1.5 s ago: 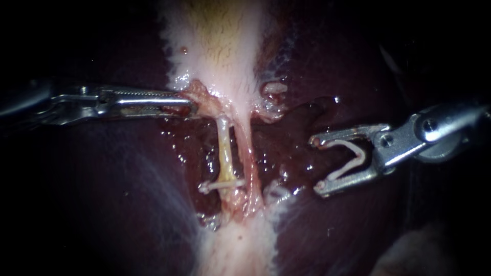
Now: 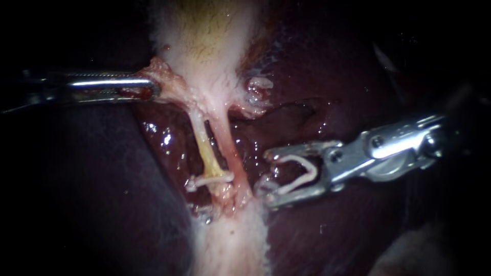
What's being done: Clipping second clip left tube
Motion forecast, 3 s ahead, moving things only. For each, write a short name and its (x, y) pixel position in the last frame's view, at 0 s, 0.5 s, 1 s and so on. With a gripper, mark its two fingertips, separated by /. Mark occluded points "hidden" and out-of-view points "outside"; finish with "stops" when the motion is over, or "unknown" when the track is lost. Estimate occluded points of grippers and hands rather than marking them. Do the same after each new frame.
white surgical clip: (295, 173) (251, 172) (236, 167) (230, 166) (220, 182) (211, 199) (203, 212)
white surgical clip: (209, 181) (209, 181) (209, 181) (207, 182) (204, 192) (201, 201) (199, 209)
yellowish tube: (207, 155) (207, 155) (207, 155) (205, 156) (202, 161) (199, 166) (197, 170)
right gripper: (266, 155)/(267, 204) (227, 154)/(221, 199) (215, 151)/(209, 193) (210, 150)/(206, 191) (196, 167)/(194, 209) (182, 185)/(183, 227) (170, 199)/(174, 241)

